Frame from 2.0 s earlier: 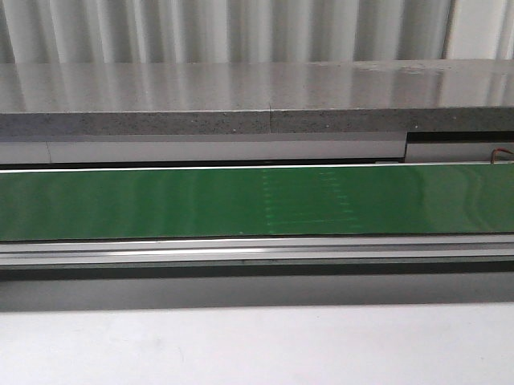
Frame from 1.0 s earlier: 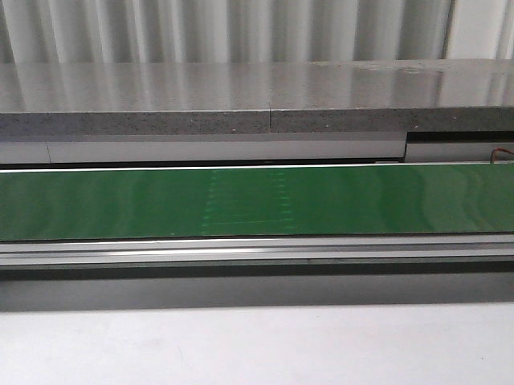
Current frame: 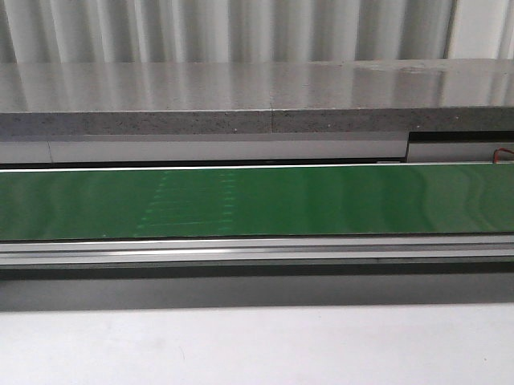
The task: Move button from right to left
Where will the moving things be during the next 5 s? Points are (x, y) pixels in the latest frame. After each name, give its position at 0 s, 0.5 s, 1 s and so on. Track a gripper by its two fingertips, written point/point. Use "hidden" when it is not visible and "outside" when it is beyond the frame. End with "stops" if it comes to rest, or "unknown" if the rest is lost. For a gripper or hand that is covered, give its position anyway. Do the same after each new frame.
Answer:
push button with yellow cap: hidden hidden hidden hidden hidden hidden hidden hidden (512, 179) (512, 179) (491, 180)

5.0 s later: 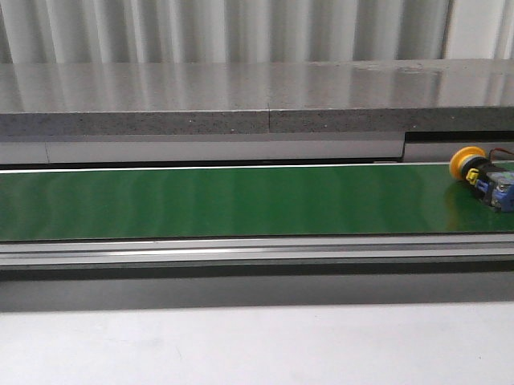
push button with yellow cap: (490, 180) (460, 180) (433, 180) (404, 181) (374, 182) (342, 183) (311, 183) (282, 184) (253, 184) (236, 184) (159, 110)
robot's left gripper: outside outside outside outside outside outside outside/(41, 108) (151, 184)/(223, 174) (215, 215)/(287, 208) (223, 230)/(274, 226) (162, 125)/(196, 122)

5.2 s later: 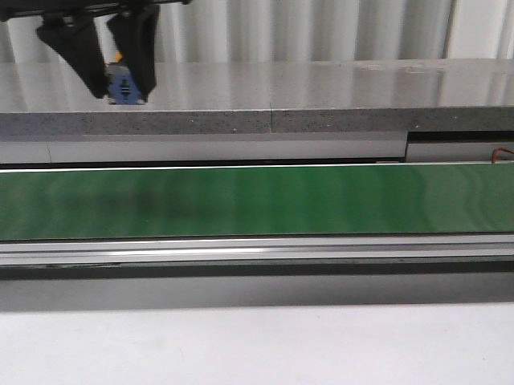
robot's left gripper: (97, 112)/(131, 112) outside outside outside outside outside outside outside outside outside outside

